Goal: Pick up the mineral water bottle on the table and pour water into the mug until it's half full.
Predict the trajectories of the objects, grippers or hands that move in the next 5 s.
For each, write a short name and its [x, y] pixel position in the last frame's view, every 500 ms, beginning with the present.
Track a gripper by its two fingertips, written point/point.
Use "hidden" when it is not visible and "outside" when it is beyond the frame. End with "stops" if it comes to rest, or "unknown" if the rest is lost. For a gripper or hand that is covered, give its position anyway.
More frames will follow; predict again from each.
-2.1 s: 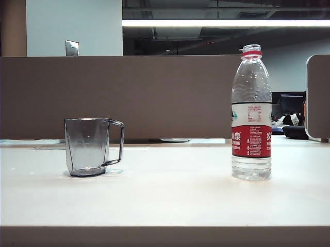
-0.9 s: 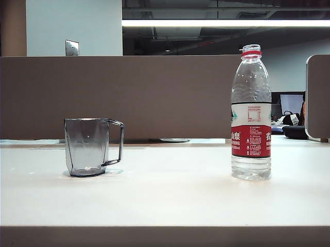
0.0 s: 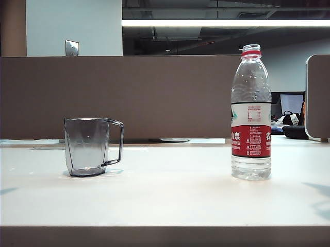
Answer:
clear water bottle with red label: [252, 113] [252, 113] [252, 113] [252, 113] [252, 113] [252, 113] [253, 113] [254, 98] [243, 48] [211, 49] [181, 54]
robot's right gripper: outside [293, 4]/outside [283, 88]/[325, 89] [248, 114]/[286, 113] [235, 130]/[272, 130] [229, 131]/[266, 131] [232, 132]/[263, 132] [234, 119]/[263, 119] [224, 66]/[252, 69] [217, 55]/[239, 46] [177, 80]/[194, 64]

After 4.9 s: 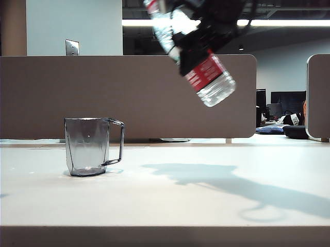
clear water bottle with red label: [185, 50] [160, 75] [155, 83] [158, 91] [158, 95] [157, 98] [159, 99] [163, 97] [166, 96] [168, 95] [168, 94]
robot's right gripper: [184, 72]/[202, 59] [158, 98]/[167, 79] [161, 105]/[166, 86] [170, 108]/[173, 88] [172, 113]/[173, 93] [172, 115]/[172, 95] [175, 116]/[173, 95] [180, 113]/[177, 93] [183, 112]/[179, 91] [186, 110]/[181, 89] [185, 109]/[181, 88]

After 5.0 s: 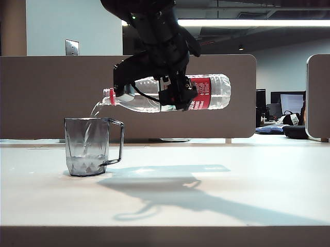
clear water bottle with red label: [168, 94] [167, 94] [159, 96] [186, 79] [207, 74] [226, 109] [218, 114] [221, 114] [224, 114] stops
robot's right gripper: [185, 109]/[181, 88] [185, 108]/[181, 88] [161, 114]/[174, 98] [188, 92]/[206, 88] [199, 75]/[216, 74] [209, 125]/[232, 124] [198, 129]/[230, 127] [199, 126]/[237, 123] [213, 118]/[253, 114] [234, 80]/[277, 77] outside

